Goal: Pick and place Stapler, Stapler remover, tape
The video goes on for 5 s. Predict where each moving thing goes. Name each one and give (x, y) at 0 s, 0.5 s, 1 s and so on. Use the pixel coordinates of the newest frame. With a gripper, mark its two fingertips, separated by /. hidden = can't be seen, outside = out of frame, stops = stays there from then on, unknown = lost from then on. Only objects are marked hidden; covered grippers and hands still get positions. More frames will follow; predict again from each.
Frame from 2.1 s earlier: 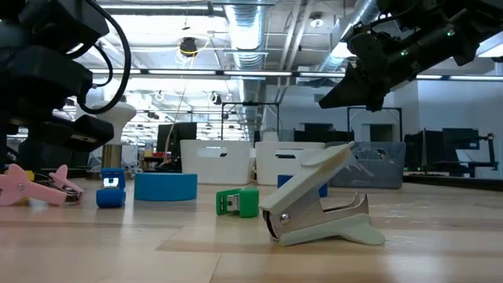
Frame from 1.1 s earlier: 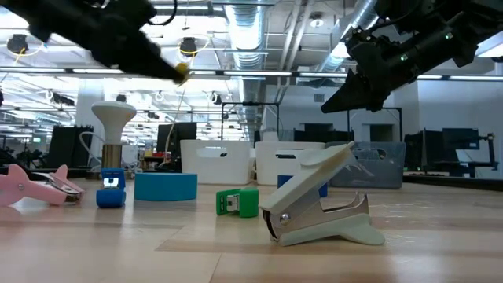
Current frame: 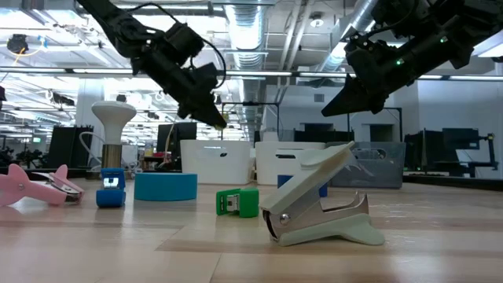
small yellow stapler: (221, 122) (216, 140) (209, 151) hidden hidden hidden hidden hidden hidden hidden hidden
robot's left gripper: (224, 129)/(226, 128) (219, 146)/(221, 146) (212, 153)/(215, 152) (210, 155)/(213, 154) (216, 150)/(219, 149) (222, 139)/(227, 137) (223, 53)/(224, 50) (215, 28)/(215, 23) (181, 67)/(181, 67) (118, 52)/(118, 52) (87, 121)/(71, 112)

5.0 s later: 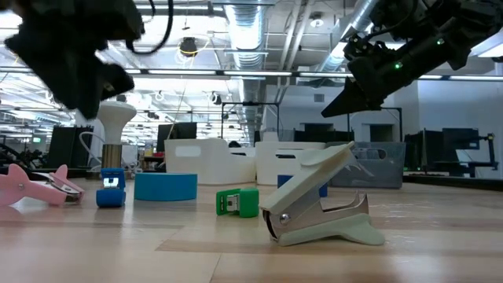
pink staple remover: (27, 187) (27, 187) (27, 187) (26, 187) (30, 187) (49, 178) (112, 118) (174, 58) (189, 45) (205, 32) (229, 31)
pink staple remover: (63, 185) (63, 185) (63, 185) (62, 185) (65, 185) (68, 182) (121, 120) (174, 59) (187, 45) (202, 33) (227, 32)
robot's left gripper: (87, 121)/(71, 112) (77, 162)/(44, 150) (87, 157)/(55, 143) (68, 188)/(30, 181) (62, 197)/(39, 194) (61, 193)/(55, 192) (158, 86)/(156, 84) (188, 55)/(188, 55) (189, 55)/(189, 55) (202, 37)/(202, 37) (239, 41)/(240, 40)
robot's right gripper: (321, 115)/(321, 115) (321, 115)/(321, 115) (321, 115)/(321, 115) (322, 115)/(322, 115) (322, 115)/(322, 115) (322, 115)/(322, 115) (322, 115)/(322, 115) (322, 109)/(322, 109) (336, 46)/(336, 46) (349, 55)/(349, 55) (346, 51)/(346, 51)

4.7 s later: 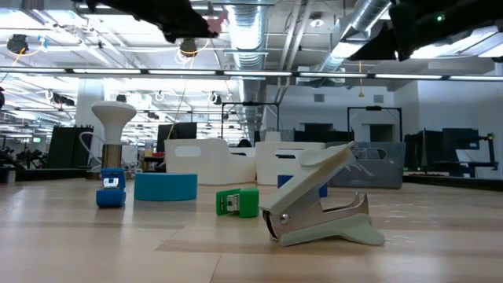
pink staple remover: (215, 24) (239, 36) (264, 48) (294, 68) (324, 78) (336, 107) (335, 123) (343, 139) (353, 166) (355, 171) (355, 171)
pink staple remover: (212, 25) (237, 37) (262, 49) (292, 69) (322, 78) (335, 108) (333, 124) (343, 140) (368, 169) (373, 175) (373, 175)
robot's left gripper: (218, 35)/(219, 34) (244, 44)/(245, 43) (270, 44)/(271, 43) (300, 73)/(300, 72) (326, 82)/(327, 81) (341, 111)/(342, 110) (337, 125)/(338, 124) (335, 127)/(338, 125) (339, 109)/(339, 108) (258, 77)/(258, 77) (191, 78)/(191, 78)
robot's right gripper: (351, 58)/(351, 58) (339, 44)/(339, 44) (338, 48)/(338, 48) (344, 18)/(344, 18) (348, 12)/(348, 12) (348, 12)/(348, 12) (348, 12)/(348, 12) (348, 12)/(348, 12) (348, 13)/(348, 13) (350, 15)/(350, 15) (349, 17)/(349, 17)

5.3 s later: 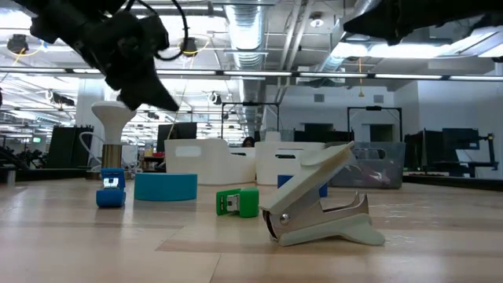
light blue tape roll: (166, 186) (166, 186) (166, 186) (166, 186) (165, 186) (164, 186) (174, 175) (191, 156) (244, 94) (264, 118) (280, 141)
robot's left gripper: (178, 111)/(178, 111) (172, 120)/(172, 120) (175, 130)/(175, 130) (166, 138)/(167, 135) (163, 166)/(166, 161) (164, 183)/(168, 179) (169, 191)/(172, 187) (199, 162)/(199, 161) (244, 96)/(245, 96) (274, 92)/(275, 92) (279, 144)/(280, 144)
robot's right gripper: (344, 28)/(344, 28) (337, 44)/(337, 44) (337, 47)/(337, 47) (338, 50)/(338, 50) (338, 50)/(338, 50) (338, 50)/(338, 50) (338, 50)/(338, 50) (338, 51)/(338, 51) (338, 57)/(338, 57) stops

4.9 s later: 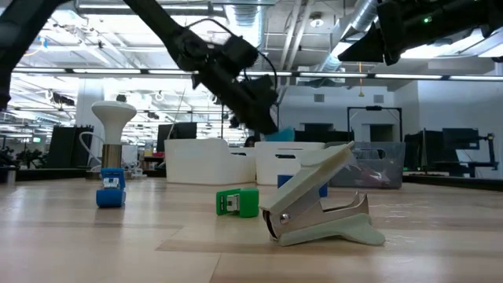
light blue tape roll: (280, 138) (282, 153) (288, 156) hidden hidden hidden hidden hidden hidden hidden hidden
robot's left gripper: (280, 136)/(280, 136) (279, 149)/(280, 148) (282, 142)/(286, 141) (283, 130)/(287, 129) (245, 73)/(245, 73) (169, 81)/(169, 81) (101, 96)/(99, 94) (52, 124)/(51, 124) (37, 74)/(37, 74) outside outside

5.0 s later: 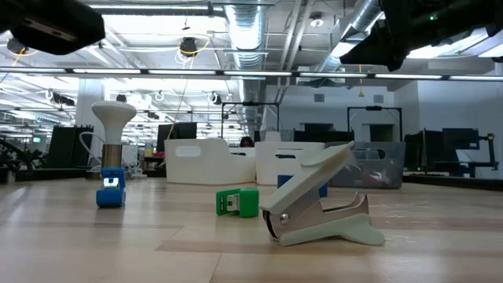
small green stapler: hidden hidden hidden hidden hidden hidden hidden (209, 38) (229, 71) (229, 118) (229, 134)
robot's left gripper: outside outside outside outside outside outside (168, 73)/(168, 73) (220, 16)/(221, 16) (243, 66)/(243, 66) (241, 121)/(241, 121) (240, 133)/(240, 133)

